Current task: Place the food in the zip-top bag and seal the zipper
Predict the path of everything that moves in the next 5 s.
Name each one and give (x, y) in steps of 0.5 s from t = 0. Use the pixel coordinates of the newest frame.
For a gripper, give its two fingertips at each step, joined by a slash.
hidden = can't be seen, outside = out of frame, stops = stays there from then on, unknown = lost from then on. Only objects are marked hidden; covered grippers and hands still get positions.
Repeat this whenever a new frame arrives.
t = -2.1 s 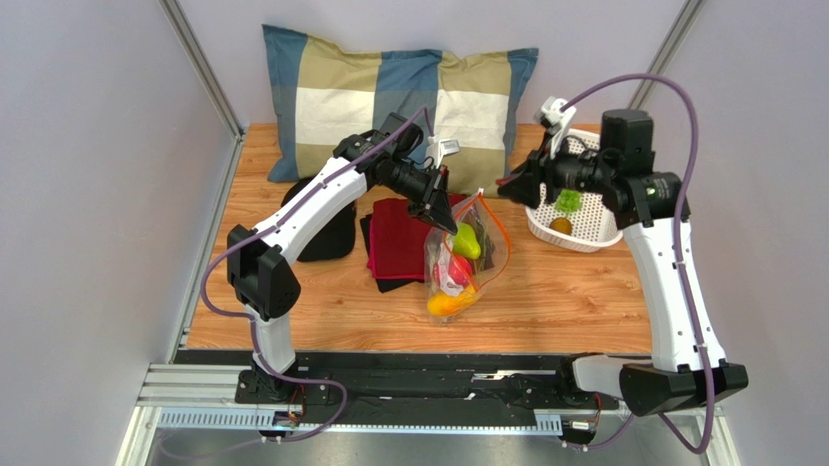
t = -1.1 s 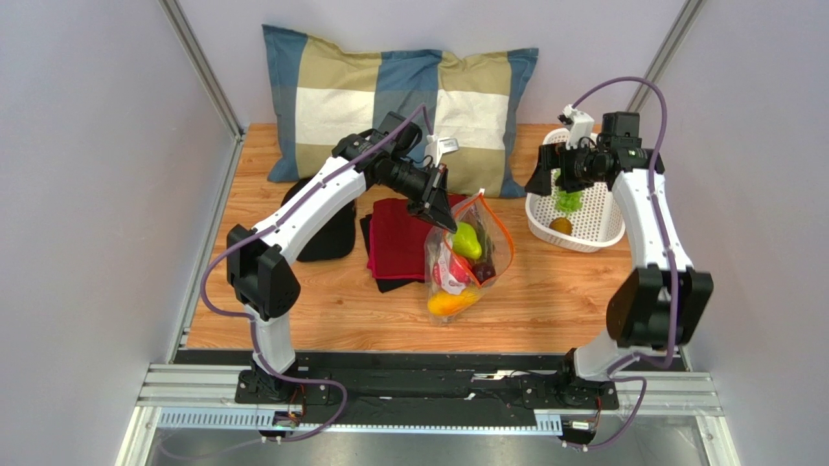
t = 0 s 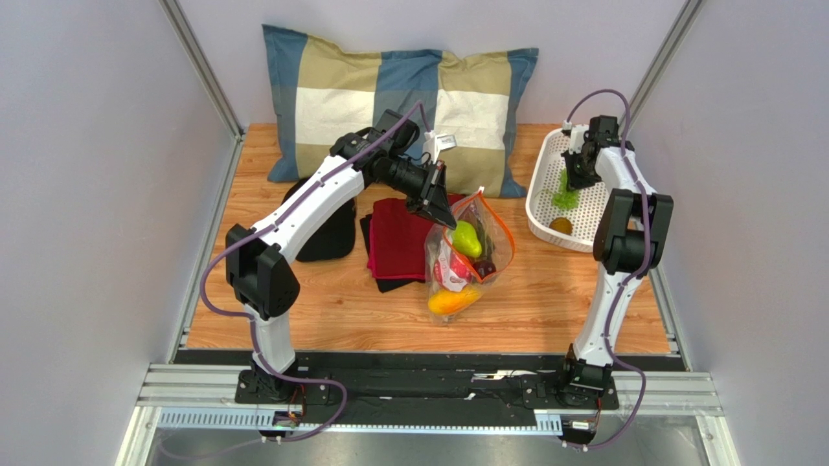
green grape bunch: (565, 195) (572, 138) (497, 226) (478, 235) stops
brown kiwi: (561, 225) (561, 225) (561, 225) (561, 225) hidden (561, 225) hidden (561, 225) (561, 225) (566, 221) (550, 211)
green pear: (466, 239) (468, 239) (468, 239) (466, 241) hidden hidden hidden hidden hidden hidden (448, 237)
right gripper: (567, 188)/(574, 188) (578, 129)/(583, 135) (503, 219)/(506, 224) (482, 223)/(486, 228) (467, 228)/(473, 234) (468, 232)/(477, 240) (466, 230)/(489, 250) (535, 203)/(553, 199) (547, 217)/(570, 216) (555, 221)/(578, 220) (543, 214)/(561, 206)

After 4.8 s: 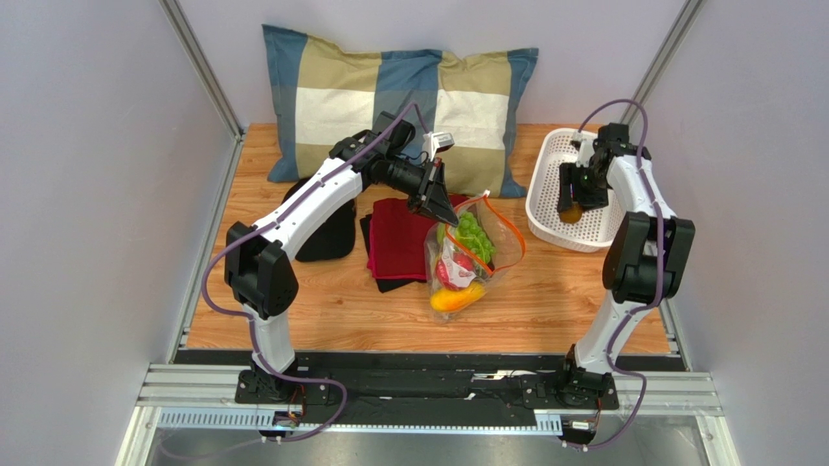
clear zip-top bag with orange zipper: (469, 256) (469, 256) (469, 257) (468, 258) (466, 262) (457, 280) (456, 287) (456, 291) (453, 291) (429, 289) (411, 325)
green grape bunch: (474, 238) (474, 239) (474, 241) (474, 242) (472, 247) (468, 264) (472, 275) (473, 275) (472, 274) (449, 285) (422, 341)
brown kiwi: (570, 212) (508, 209) (472, 225) (452, 240) (450, 245) (447, 261) hidden hidden hidden hidden hidden
dark purple fruit: (483, 269) (483, 269) (483, 269) (483, 270) (481, 276) (471, 297) (473, 303) (476, 298) (472, 299) (428, 308) (388, 328)
red apple: (455, 271) (455, 271) (455, 272) (454, 272) (454, 275) (444, 283) (444, 291) (443, 293) (439, 288) (409, 286) (400, 304)
orange mango: (457, 298) (457, 298) (457, 298) (457, 299) (458, 304) (444, 318) (449, 326) (457, 325) (449, 322) (398, 308) (376, 311)
left gripper: (456, 227)/(459, 224) (455, 227)/(458, 224) (454, 227)/(456, 225) (452, 228)/(455, 226) (443, 232)/(447, 229) (448, 249)/(451, 247) (457, 263)/(462, 260) (459, 271)/(465, 266) (449, 269)/(455, 265) (418, 273)/(423, 270) (404, 293)/(409, 290)
right gripper: (562, 211)/(582, 208) (502, 220)/(519, 201) (471, 235)/(492, 230) (486, 229)/(506, 243) (494, 250)/(500, 256) (478, 263)/(481, 267) (468, 260)/(471, 263) (468, 250)/(471, 255) (470, 238)/(484, 250) (489, 257)/(511, 242) (486, 312)/(490, 272)

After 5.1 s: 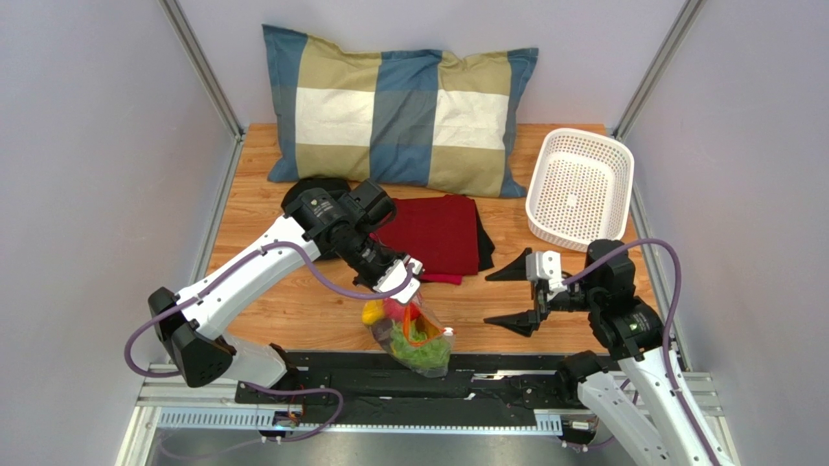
clear zip-top bag with orange zipper: (409, 331) (414, 312) (414, 309) (414, 296) (419, 299) (421, 303) (423, 306) (437, 311) (437, 297) stops
green grape bunch: (418, 349) (430, 328) (431, 324) (431, 319) (439, 317) (440, 318) (442, 318) (451, 314) (457, 306) (460, 306) (453, 310)
dark purple fruit: (383, 331) (394, 322) (394, 319) (396, 314) (400, 310) (400, 311) (402, 311) (415, 308) (421, 308) (425, 313) (418, 317)
green pear: hidden hidden hidden hidden hidden hidden hidden (460, 326) (471, 310) (476, 306) (466, 309)
red apple: (400, 307) (403, 298) (403, 293) (408, 285) (408, 281) (408, 284) (408, 285) (422, 292) (426, 284) (427, 285) (419, 285)
orange mango: (374, 312) (378, 304) (378, 301) (380, 297) (384, 294) (385, 295) (388, 296) (398, 296) (402, 296) (404, 303) (399, 303)
yellow pear: hidden hidden hidden (413, 325) (416, 324) (417, 325) (419, 325) (429, 327) (437, 319) (441, 320) (435, 322)
left gripper: (403, 296)/(408, 293) (411, 290)/(416, 286) (413, 283)/(418, 279) (416, 271)/(426, 239) (452, 289)/(460, 274) (462, 293)/(469, 286) (460, 292)/(464, 288) (426, 276)/(430, 273) (391, 265)/(395, 263) (372, 267)/(376, 265) (369, 270)/(373, 267)
right gripper: (484, 320)/(486, 277) (468, 342)/(464, 299) (456, 316)/(457, 306) (457, 304)/(458, 300) (462, 297)/(463, 294) (464, 296)/(465, 293) (467, 299)/(468, 295) (479, 295)/(482, 292) (489, 290)/(492, 287) (494, 287)/(497, 283) (480, 288)/(483, 284)

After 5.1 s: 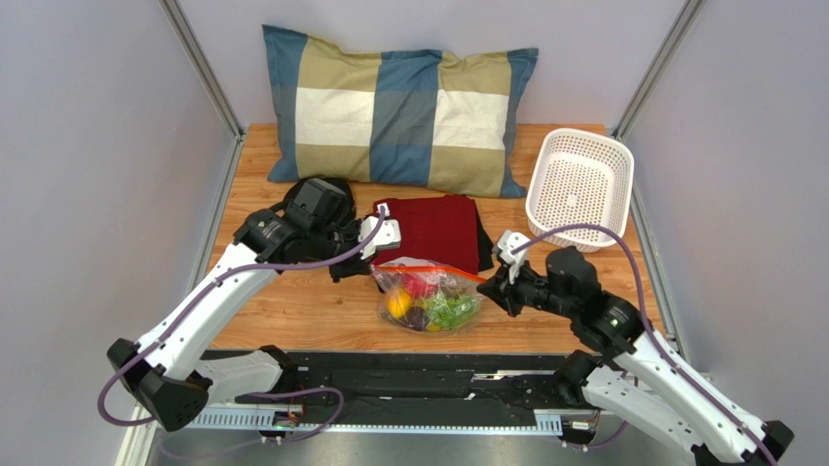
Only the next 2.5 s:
clear zip-top bag with orange zipper: (429, 296) (434, 311) (429, 319) (429, 304) stops
green grape bunch: (451, 311) (456, 322) (449, 323) (449, 296) (451, 290) (451, 290)
brown kiwi: (452, 287) hidden (446, 312) hidden hidden hidden
dark purple fruit: (416, 317) (421, 331) (414, 331) (414, 305) stops
green pear: (464, 309) (473, 321) (460, 339) (456, 332) stops
red apple: (417, 285) (422, 304) (413, 305) (413, 287) stops
orange mango: (398, 303) (400, 320) (393, 330) (394, 315) stops
yellow pear: (433, 322) hidden (428, 347) (425, 328) stops
left gripper: (369, 271)/(373, 267) (363, 291)/(367, 287) (369, 280)/(378, 274) (367, 258)/(387, 244) (319, 241)/(344, 221) (307, 258)/(321, 245)
right gripper: (477, 289)/(479, 285) (491, 307)/(493, 303) (479, 287)/(488, 289) (485, 250)/(503, 268) (526, 213)/(542, 240) (544, 245)/(556, 260)

